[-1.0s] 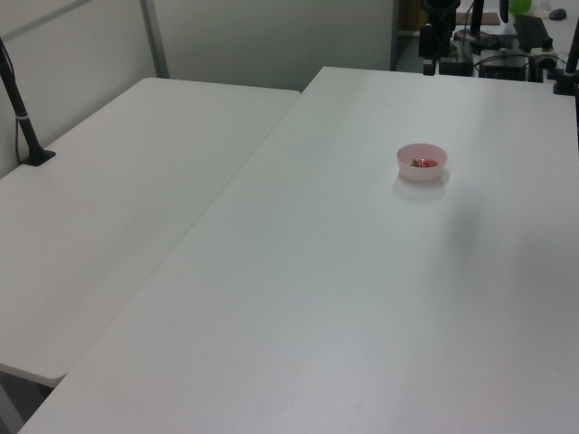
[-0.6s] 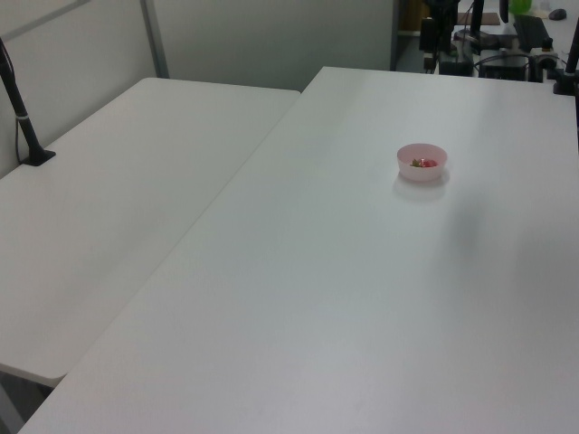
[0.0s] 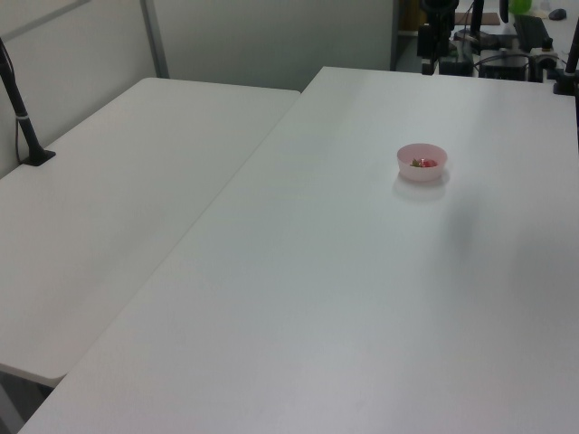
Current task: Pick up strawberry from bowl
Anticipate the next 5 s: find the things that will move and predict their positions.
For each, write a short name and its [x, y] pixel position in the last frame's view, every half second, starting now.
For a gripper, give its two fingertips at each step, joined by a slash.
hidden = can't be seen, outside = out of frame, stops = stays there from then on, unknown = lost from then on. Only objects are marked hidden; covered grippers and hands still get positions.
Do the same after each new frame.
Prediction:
red strawberry: [423, 166] [423, 166] [423, 166] [423, 166] [424, 166] [428, 164] [430, 164] [429, 164] [428, 166] [428, 163] [423, 149]
gripper: [443, 57]/[429, 74] [437, 75]/[424, 93] [412, 123]/[407, 141] [414, 148]/[416, 164] [416, 161]/[421, 176] [417, 166]/[419, 173] [413, 158]/[414, 164] [417, 151]/[420, 163] [422, 150]/[431, 168] [432, 164]/[437, 172] [427, 154]/[431, 162]

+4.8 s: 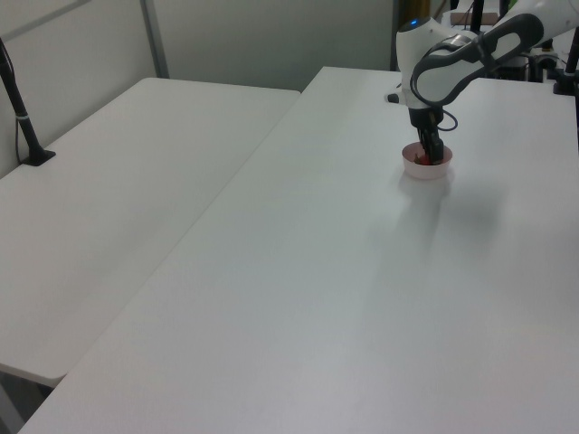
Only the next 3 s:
red strawberry: [428, 162] [413, 121] [397, 111] [383, 120] [377, 122] stops
gripper: [432, 163]/[436, 170] [412, 122]/[415, 129] [403, 105]/[402, 113] [390, 117]/[384, 129] [395, 79]/[379, 95] [420, 57]/[405, 71] [442, 73]/[431, 88]

